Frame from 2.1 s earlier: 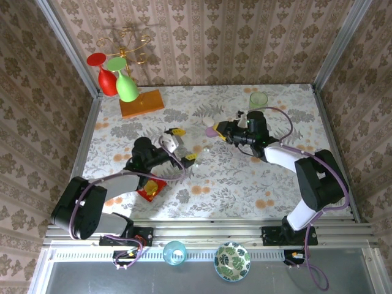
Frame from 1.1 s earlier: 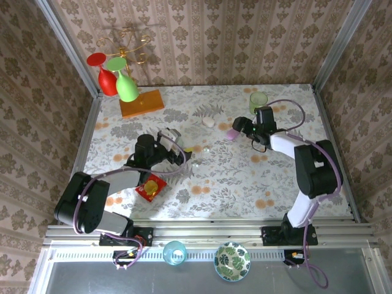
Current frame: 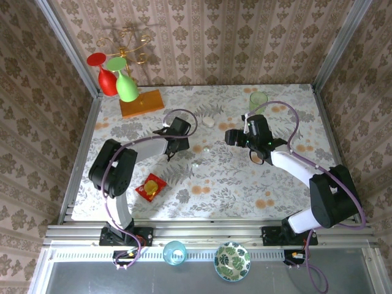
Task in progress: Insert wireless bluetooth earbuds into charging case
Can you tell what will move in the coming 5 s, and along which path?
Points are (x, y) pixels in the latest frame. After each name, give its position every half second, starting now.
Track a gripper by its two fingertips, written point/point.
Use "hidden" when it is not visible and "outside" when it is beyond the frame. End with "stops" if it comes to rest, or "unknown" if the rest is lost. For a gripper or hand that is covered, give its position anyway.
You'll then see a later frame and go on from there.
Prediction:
mint green earbud case: hidden hidden hidden hidden hidden (206, 143) (210, 149) (212, 152) (212, 153) (211, 138) (210, 123)
robot's left gripper: (168, 144)/(183, 141) (172, 145)/(184, 142) (171, 143)/(185, 138) (175, 142)/(183, 138) (180, 140)/(183, 139) (196, 134)/(199, 135) (209, 147)/(210, 149) (211, 150)/(211, 153) (211, 150)/(211, 153) (207, 132)/(210, 149) (193, 118)/(206, 136)
robot's right gripper: (229, 132)/(246, 132) (230, 133)/(246, 133) (230, 134)/(246, 134) (230, 133)/(246, 134) (228, 133)/(244, 133) (222, 137)/(233, 130) (219, 148)/(224, 136) (215, 152)/(216, 144) (215, 150)/(215, 148) (215, 136)/(216, 135) (214, 118)/(215, 120)

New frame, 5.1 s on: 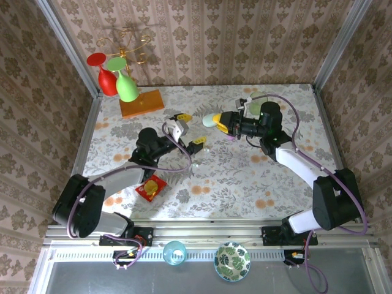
mint green earbud case: (210, 120) (207, 119) (205, 119) (204, 120) stops
robot's left gripper: (193, 118)/(206, 136) (200, 117)/(209, 131) (202, 116)/(209, 128) (203, 116)/(209, 127) (204, 116)/(210, 129) stops
robot's right gripper: (215, 117)/(215, 119) (211, 116)/(211, 119) (211, 117)/(210, 120) (210, 117)/(209, 120) stops

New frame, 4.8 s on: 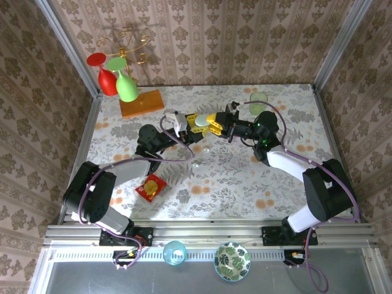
mint green earbud case: (203, 121) (202, 124) (200, 127) (202, 133) (203, 135) (204, 136) (203, 136) (202, 135) (200, 133) (198, 132) (197, 132)
robot's left gripper: (205, 119)/(208, 127) (206, 121)/(209, 128) (203, 125)/(205, 131) (204, 133)/(205, 140) (206, 137)/(207, 144) (207, 137)/(207, 144) (207, 137)/(207, 145) (207, 139)/(208, 146) (200, 134)/(201, 141) stops
robot's right gripper: (208, 118)/(207, 121) (209, 115)/(207, 122) (219, 117)/(223, 120) (207, 146)/(216, 128) (204, 140)/(215, 123) (205, 137)/(216, 121) (206, 130)/(219, 115) (206, 126)/(219, 111) (225, 125)/(240, 114) (216, 135)/(230, 135) (194, 138)/(206, 137)

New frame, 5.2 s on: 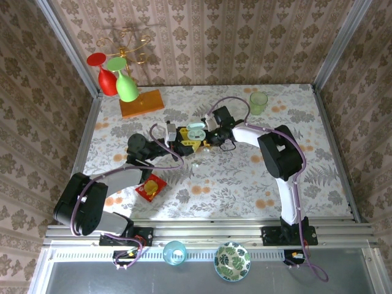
mint green earbud: (206, 149) (207, 153) (208, 157) (211, 159) (215, 160) (217, 161) (217, 161) (217, 162) (216, 165) (215, 168) (215, 169)
robot's right gripper: (192, 141)/(203, 140) (199, 148)/(206, 147) (203, 153)/(210, 152) (207, 154)/(211, 154) (210, 154)/(212, 154) (216, 156)/(220, 156) (212, 151)/(219, 151) (211, 155)/(216, 154) (213, 160)/(216, 159) (216, 164)/(218, 164) (214, 165)/(217, 164)

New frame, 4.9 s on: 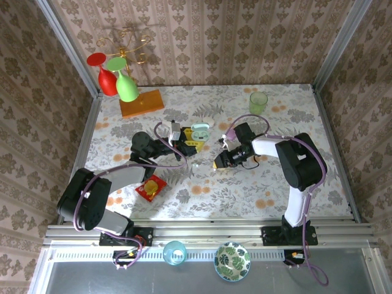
mint green earbud case: (200, 132) (200, 132) (200, 132) (200, 132) (200, 132) (200, 132) (199, 132) (196, 130) (190, 128) stops
robot's left gripper: (203, 135)/(204, 142) (203, 135)/(204, 142) (203, 135)/(204, 142) (203, 135)/(204, 142) (203, 135)/(204, 142) (204, 136)/(205, 143) (202, 134)/(203, 141) (199, 133)/(200, 140) (192, 130)/(194, 137) (192, 131)/(194, 137) (193, 133)/(195, 140)
robot's right gripper: (214, 165)/(217, 164) (213, 165)/(216, 165) (216, 163)/(218, 163) (236, 153)/(238, 153) (248, 148)/(250, 148) (250, 146)/(252, 146) (249, 147)/(251, 146) (246, 144)/(248, 143) (246, 142)/(248, 141) (225, 136)/(226, 135) (202, 129)/(204, 128)

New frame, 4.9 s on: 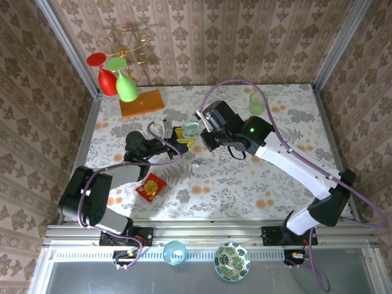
robot's right gripper: (205, 130)/(207, 129) (199, 130)/(200, 129) (198, 129)/(199, 128) (197, 128)/(198, 127) (197, 130)/(199, 128) (193, 134)/(200, 127) (209, 130)/(221, 123) (215, 139)/(226, 138) (193, 154)/(201, 152) (188, 161)/(194, 159) (193, 165)/(196, 164)

